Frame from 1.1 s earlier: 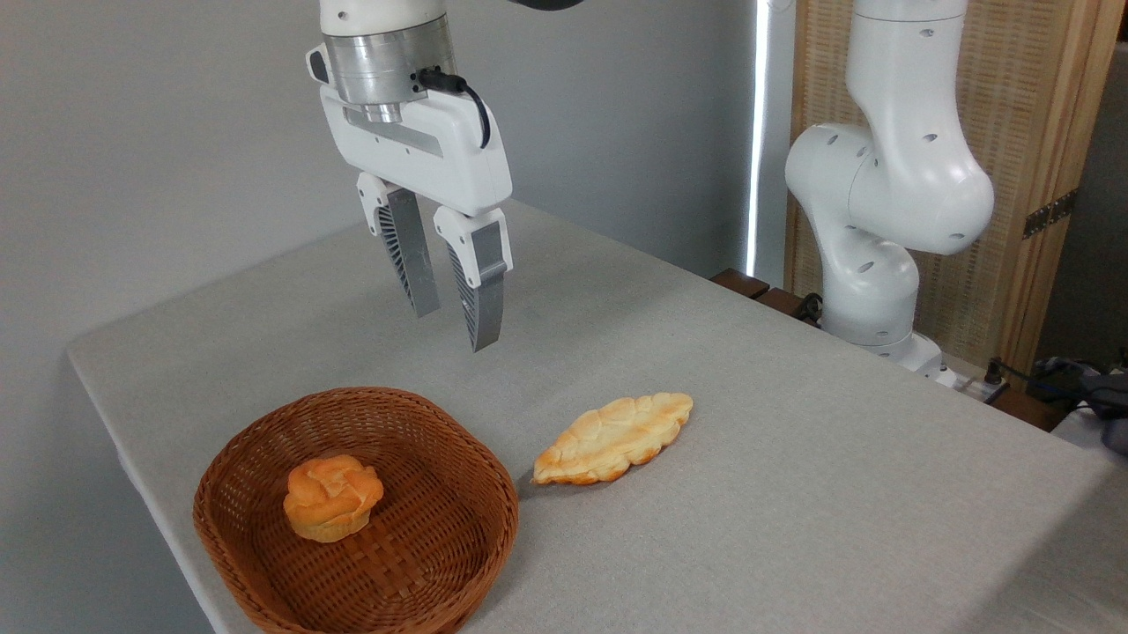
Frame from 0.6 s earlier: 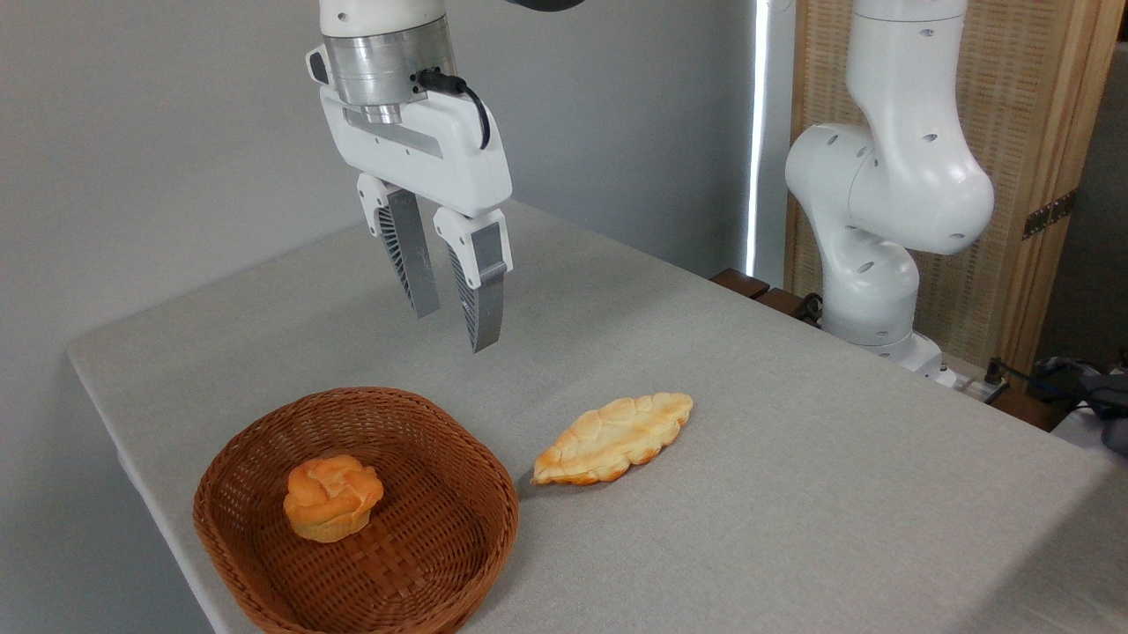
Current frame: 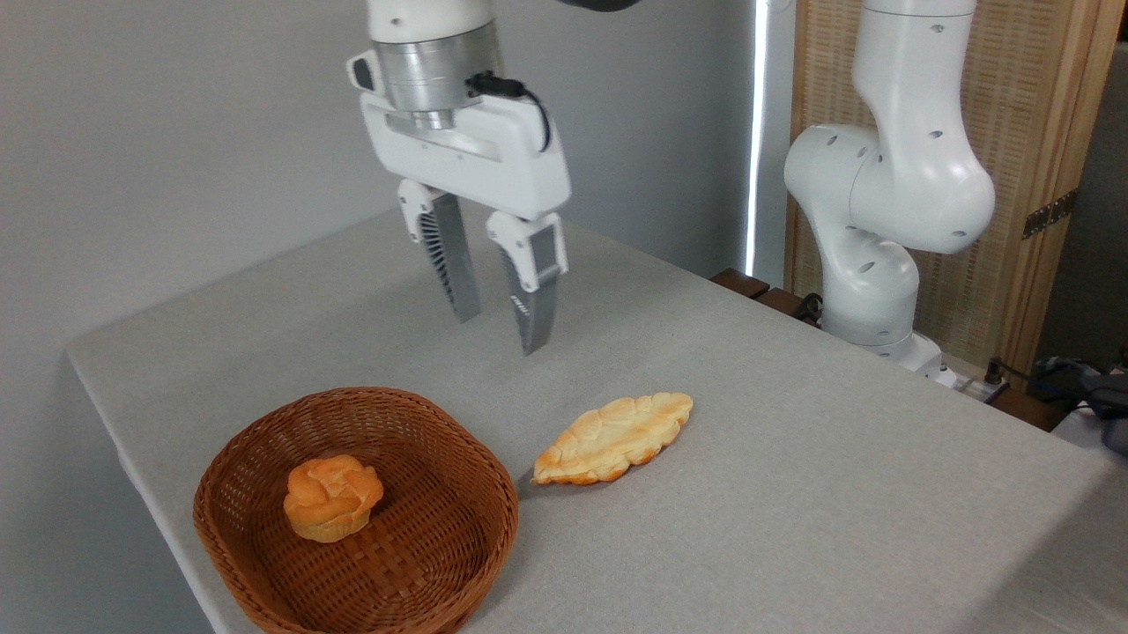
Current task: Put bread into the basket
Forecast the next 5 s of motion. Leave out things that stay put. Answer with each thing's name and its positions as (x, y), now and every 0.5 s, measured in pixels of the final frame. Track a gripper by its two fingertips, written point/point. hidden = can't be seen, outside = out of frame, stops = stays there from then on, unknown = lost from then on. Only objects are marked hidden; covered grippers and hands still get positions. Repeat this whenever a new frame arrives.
long pale leaf-shaped bread: (613, 439) (613, 439) (613, 439) (612, 439) (608, 444) (601, 454) (593, 442) (582, 407) (571, 372) (416, 411) (364, 466)
white gripper with gray fingers: (469, 319)/(534, 350) (566, 328)/(626, 366) (613, 354)/(670, 394) (645, 370)/(700, 409) (632, 409)/(682, 442) (602, 426)/(651, 462) (579, 423)/(623, 460) (571, 388)/(608, 421) (564, 354)/(593, 381) (413, 392)/(442, 420) (361, 441)/(391, 475)

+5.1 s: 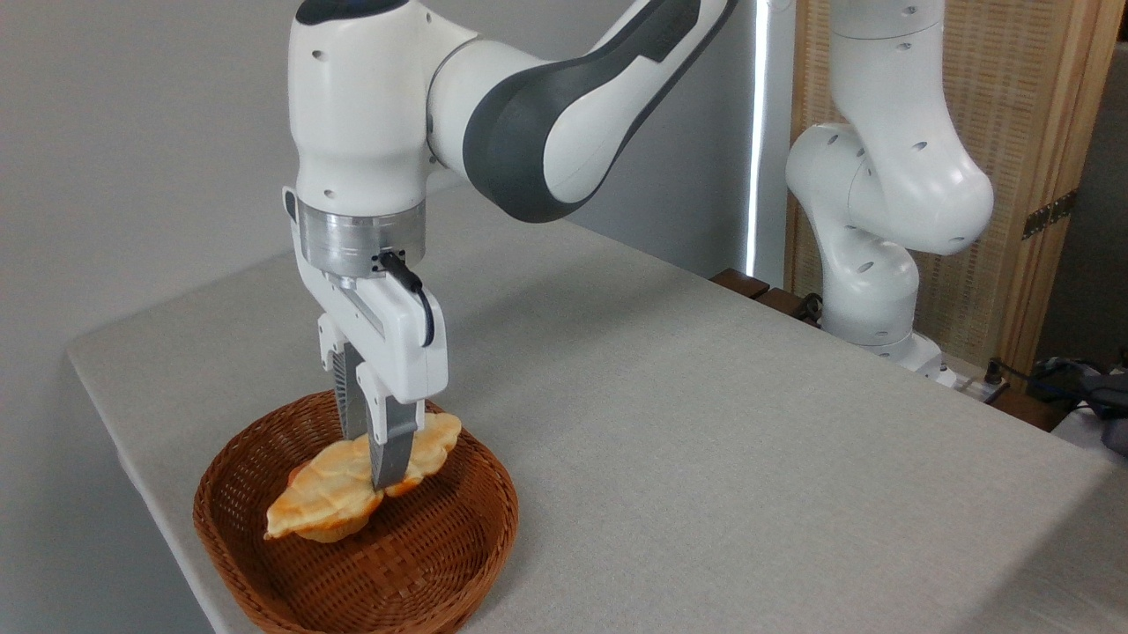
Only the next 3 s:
long pale leaf-shaped bread: (361, 477) (384, 528) stops
white gripper with gray fingers: (358, 451)/(388, 486) (363, 458)/(404, 512) (383, 376)/(434, 422) (404, 294)/(463, 331) (409, 293)/(470, 328) (414, 292)/(476, 326) (399, 277)/(460, 311)

